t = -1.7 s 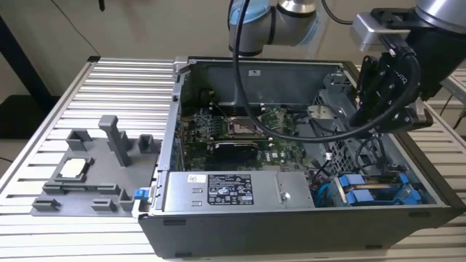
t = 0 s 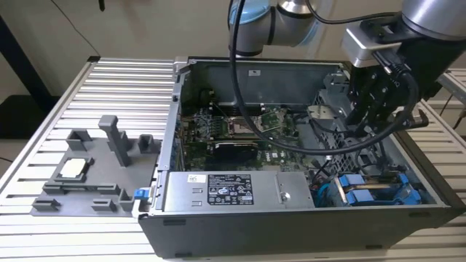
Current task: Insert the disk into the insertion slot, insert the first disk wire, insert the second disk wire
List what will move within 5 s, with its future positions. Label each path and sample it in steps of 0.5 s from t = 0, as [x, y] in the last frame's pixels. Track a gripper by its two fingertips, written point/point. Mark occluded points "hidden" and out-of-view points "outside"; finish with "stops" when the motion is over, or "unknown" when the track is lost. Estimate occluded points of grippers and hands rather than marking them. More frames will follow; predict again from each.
gripper: [352, 122]/[360, 134] [352, 125]/[360, 136] [348, 127]/[356, 138] [348, 127]/[355, 139] [345, 127]/[352, 138] [342, 126]/[349, 137] [342, 126]/[348, 137] [342, 127]/[348, 137] [343, 129]/[346, 135] stops

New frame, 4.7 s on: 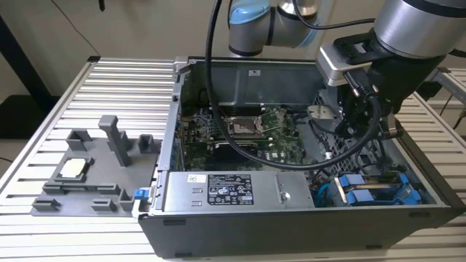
black disk cable with connector: [327, 132] [327, 132] [327, 132] [327, 132] [327, 132] [327, 132] [328, 133] [328, 133] [328, 134] [331, 136] [336, 139]
gripper: [344, 131]/[345, 133] [343, 129]/[347, 135] [343, 128]/[348, 137] [344, 129]/[349, 138] [344, 129]/[349, 139] [344, 129]/[348, 137] [345, 132]/[348, 136] [346, 133]/[348, 136] [346, 133]/[348, 136] [349, 137]/[351, 140] [353, 144]/[355, 148]

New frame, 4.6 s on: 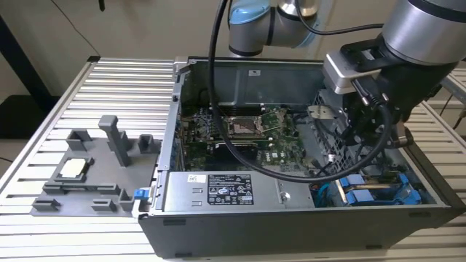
black disk cable with connector: [332, 136] [337, 140] [343, 143] [347, 144] [349, 146] [350, 148] [351, 149] [352, 150] stops
gripper: [350, 138]/[351, 141] [354, 146]/[356, 149] [359, 152]/[361, 155] [364, 157]/[366, 160] [367, 159]/[370, 162] [369, 160]/[372, 163] [370, 161]/[372, 165] [370, 163]/[373, 166] [374, 164]/[377, 167] [375, 166]/[377, 169] [377, 167]/[379, 170]

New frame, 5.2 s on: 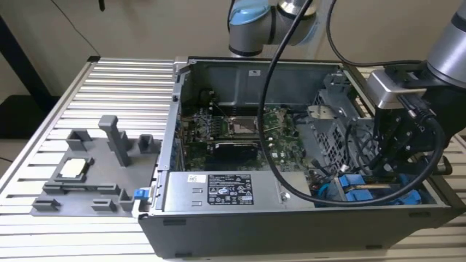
black disk cable with connector: [354, 152] [354, 153] [354, 153] [354, 153] [354, 153] [353, 153] [353, 153] [352, 153] [352, 152] [352, 151] [346, 145]
gripper: [377, 167]/[379, 170] [377, 168]/[379, 171] [377, 168]/[379, 171] [377, 169]/[379, 172] [376, 169]/[378, 173] [375, 171]/[377, 174] [374, 171]/[377, 176] [377, 165]/[381, 172] [378, 164]/[382, 171] [382, 159]/[387, 166] [385, 156]/[389, 163]

